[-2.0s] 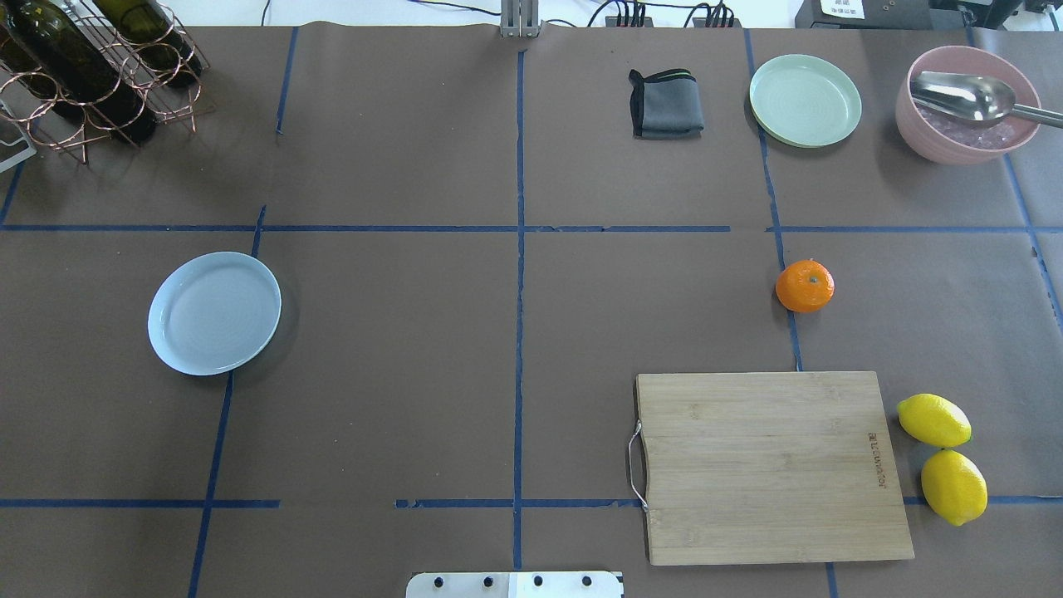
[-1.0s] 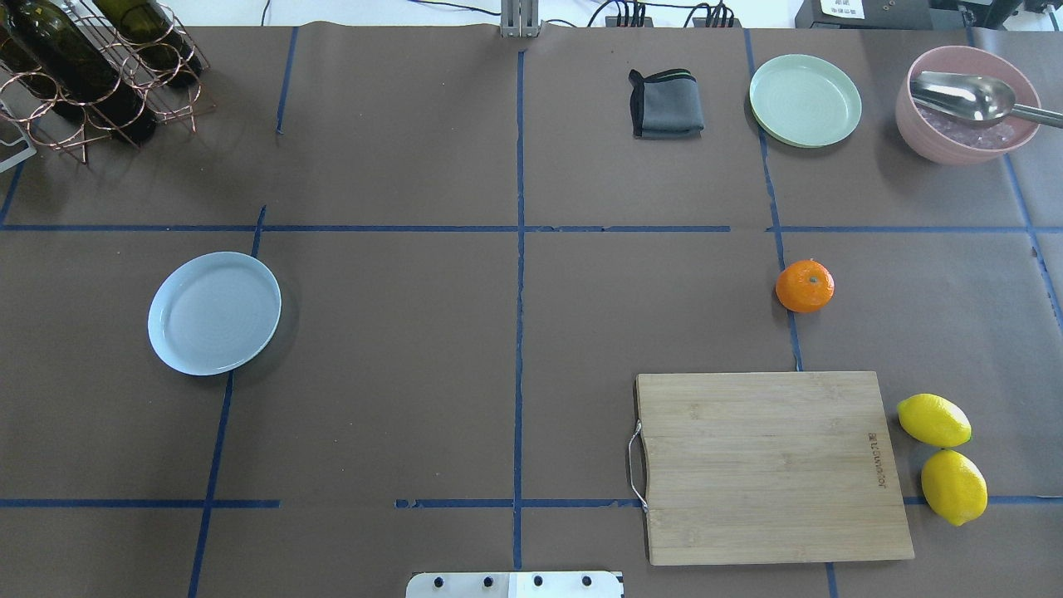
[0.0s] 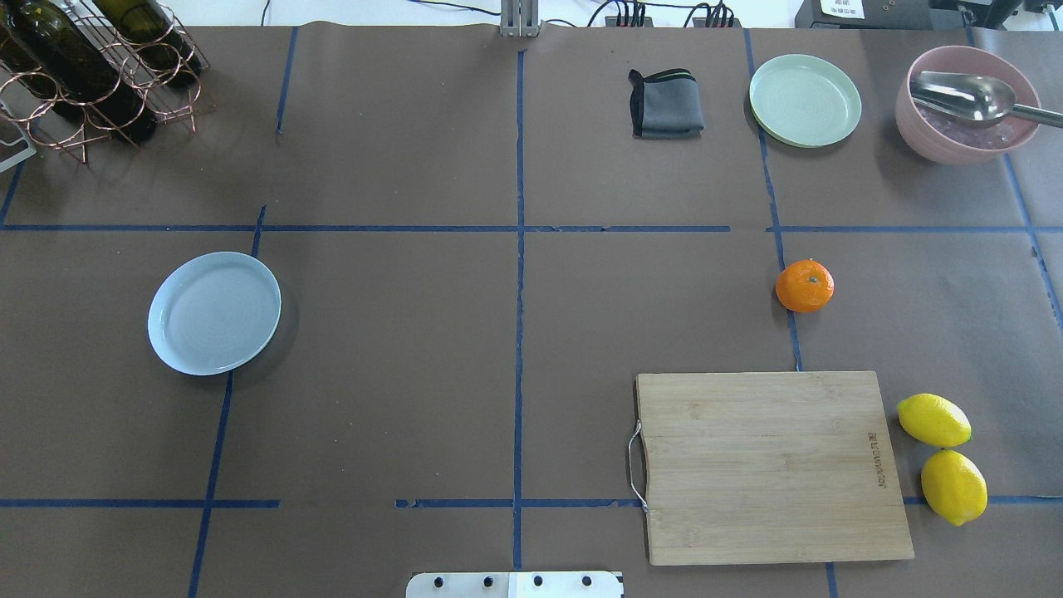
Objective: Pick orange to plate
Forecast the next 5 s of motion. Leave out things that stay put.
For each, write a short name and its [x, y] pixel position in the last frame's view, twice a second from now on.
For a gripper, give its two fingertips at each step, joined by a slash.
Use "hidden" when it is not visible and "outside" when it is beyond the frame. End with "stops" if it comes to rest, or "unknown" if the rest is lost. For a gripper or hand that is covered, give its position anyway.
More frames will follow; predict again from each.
light blue plate: [214, 312] [214, 312] [214, 312] [214, 312] [226, 307] [259, 293] [293, 278] [404, 283] [515, 291] stops
robot's left gripper: outside [30, 203]/[85, 221] [100, 259]/[150, 263] [136, 294]/[180, 295] [154, 302]/[171, 302] [175, 296]/[177, 296] [250, 260]/[252, 260] [402, 276]/[404, 275] [453, 294]/[455, 294] [437, 296]/[472, 290] [338, 249]/[401, 258]

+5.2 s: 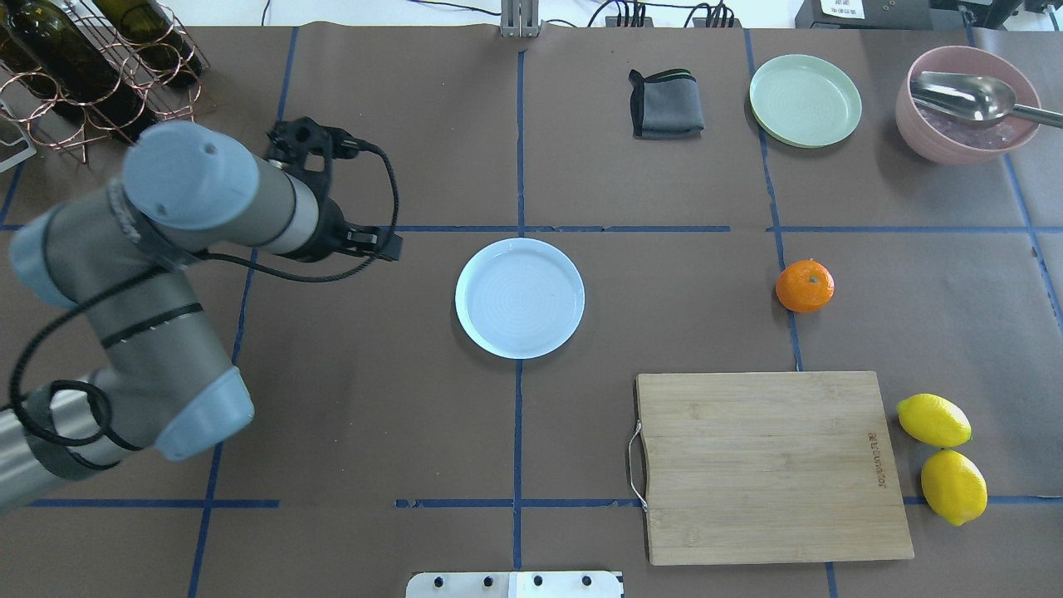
orange: [804, 286] [804, 286] [804, 286] [804, 286] [804, 286] [804, 286] [804, 286] [804, 286] [765, 276] [708, 262] [569, 265]
robot's left gripper: [255, 203]/[321, 222] outside/[40, 163] outside outside outside outside outside outside stops
robot's right gripper: outside outside outside [1019, 198]/outside [838, 222]/[893, 205] [788, 258]/[843, 242] [783, 280]/[838, 262] [779, 290]/[833, 272] [773, 290]/[816, 275] [685, 266]/[728, 253] [531, 261]/[578, 255]

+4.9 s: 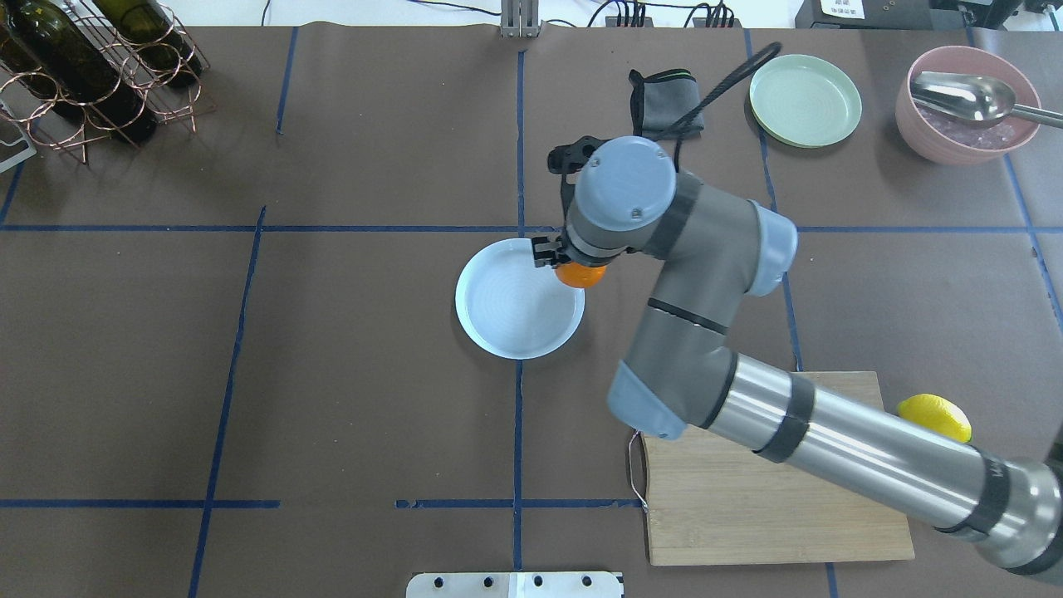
orange: [580, 262] [516, 276] [516, 283] stops
robot's right gripper: [554, 261]/[601, 254] [485, 276]/[532, 272] [493, 283]/[540, 278] [498, 253]/[560, 248] [659, 172]/[721, 156] [899, 128]/[955, 97] outside outside outside outside outside

